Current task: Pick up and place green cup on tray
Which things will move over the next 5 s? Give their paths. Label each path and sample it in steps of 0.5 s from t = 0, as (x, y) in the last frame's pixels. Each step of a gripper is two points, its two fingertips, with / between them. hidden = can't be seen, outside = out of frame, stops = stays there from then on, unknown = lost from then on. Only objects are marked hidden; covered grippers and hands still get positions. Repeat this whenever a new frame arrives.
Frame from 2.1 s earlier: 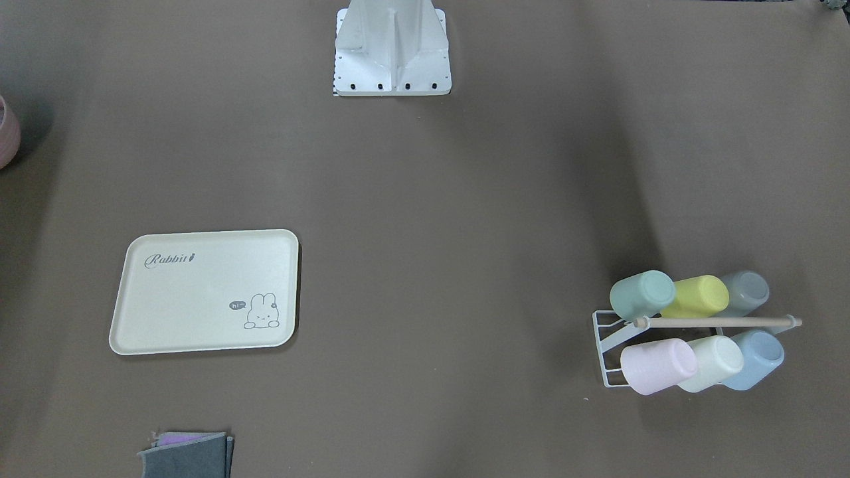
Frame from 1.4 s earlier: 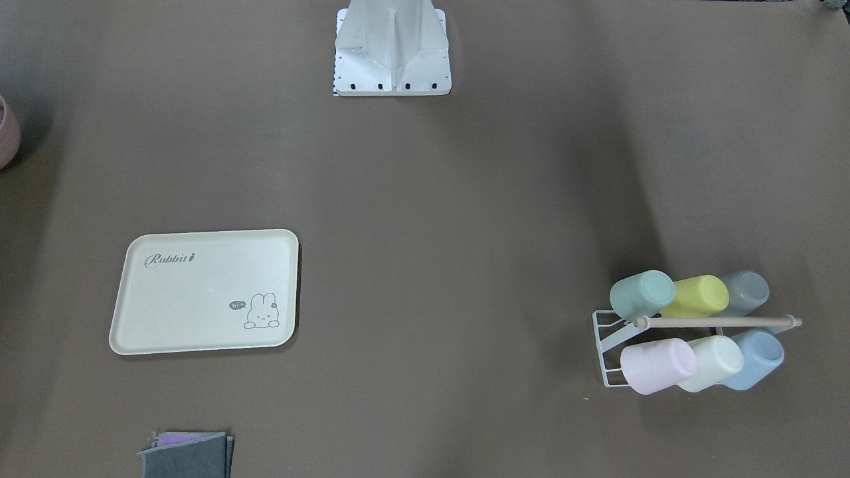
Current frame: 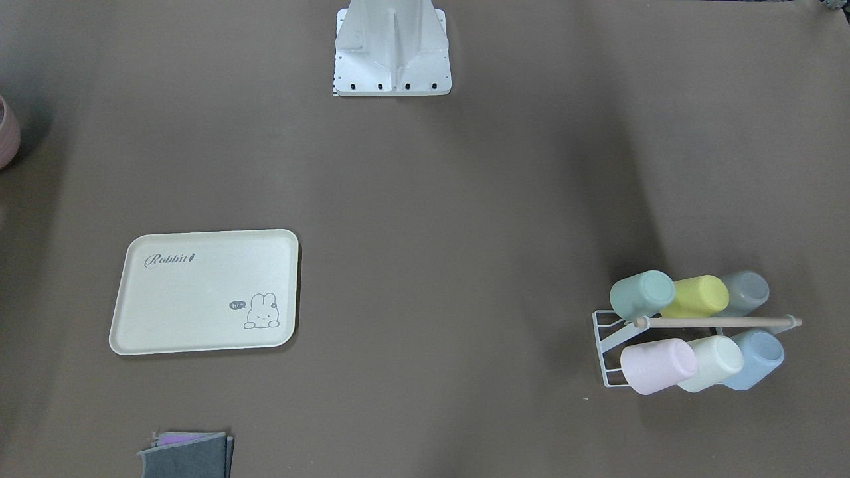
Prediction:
robot's left gripper: outside outside outside outside outside outside (801, 165)/(744, 169) (731, 172)/(671, 165) (667, 208)/(615, 184) (640, 207)/(609, 184) (631, 205)/(631, 186)
robot's right gripper: outside outside outside outside outside (64, 293)/(13, 300) (106, 312)/(58, 319) (138, 306)/(95, 313) (135, 298)/(99, 304) (127, 295)/(108, 298) (126, 295)/(108, 298)

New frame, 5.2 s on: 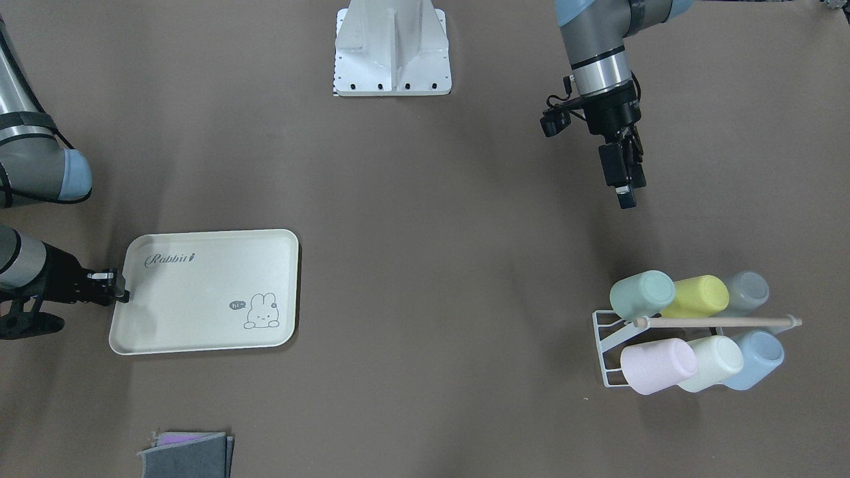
green cup: (641, 295) (641, 295) (641, 295) (641, 295) (641, 295) (641, 295) (641, 295) (643, 295) (648, 295) (659, 295) (670, 296)
white rabbit tray: (206, 291) (206, 291) (207, 290) (221, 285) (236, 280) (288, 260) (364, 231) (389, 223) (390, 226) (394, 231) (398, 237)
robot's left gripper: (630, 207)/(639, 188) (631, 224)/(661, 206) (614, 241)/(649, 222) (605, 255)/(642, 235) (606, 264)/(643, 243) (612, 276)/(649, 254) (615, 293)/(651, 270) (619, 300)/(656, 276) (623, 302)/(660, 278) (637, 306)/(666, 287) (644, 310)/(676, 293)
robot's right gripper: (127, 295)/(109, 298) (129, 296)/(112, 299) (124, 296)/(118, 297) (127, 296)/(125, 297) (136, 290)/(134, 290) (204, 263)/(203, 263) (292, 219)/(290, 219) (314, 221)/(312, 221) (305, 236)/(303, 237) (311, 239)/(309, 239) (319, 241)/(318, 241)

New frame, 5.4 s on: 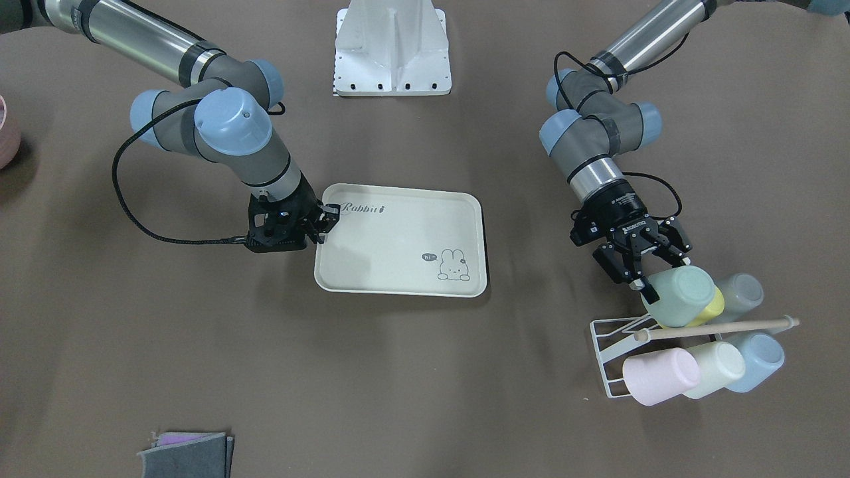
green cup: (679, 296) (679, 271) (670, 246) (549, 236) (442, 226) (410, 222) (400, 229) (396, 231) (395, 229) (402, 229) (405, 228)
robot's left gripper: (657, 300)/(691, 285) (685, 266)/(718, 254) (650, 244)/(674, 246) (547, 247)/(540, 249) (448, 235)/(429, 213) (408, 229)/(390, 200) (414, 244)/(395, 216) (410, 245)/(392, 217) (403, 240)/(385, 212) (411, 241)/(386, 201) (413, 241)/(387, 198)
robot's right gripper: (320, 239)/(318, 239) (319, 238)/(316, 238) (327, 237)/(306, 238) (317, 241)/(279, 245) (251, 258)/(201, 265) (153, 274)/(94, 284) (32, 266)/outside outside outside outside outside

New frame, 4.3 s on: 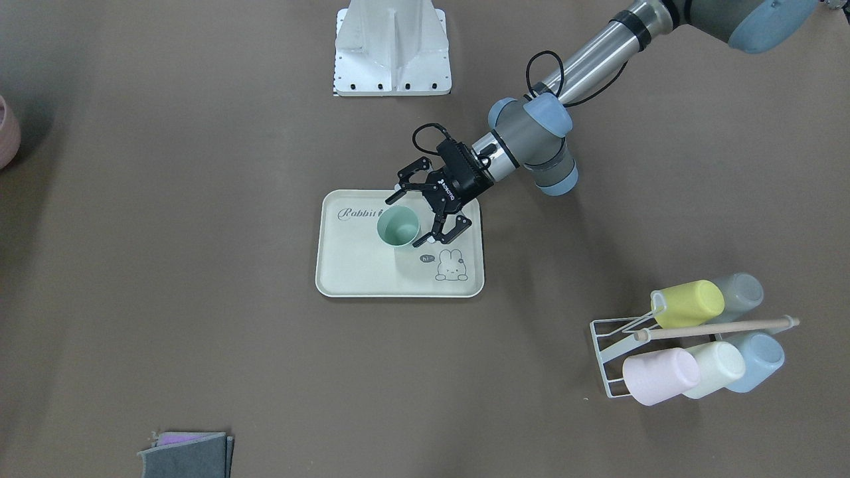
robot's left gripper: (409, 242)/(387, 207) (412, 241)/(386, 200) (410, 240)/(378, 196) (476, 269)/(421, 232) (691, 337)/(614, 311) outside/(771, 304) outside outside/(847, 204) outside/(843, 198) outside outside

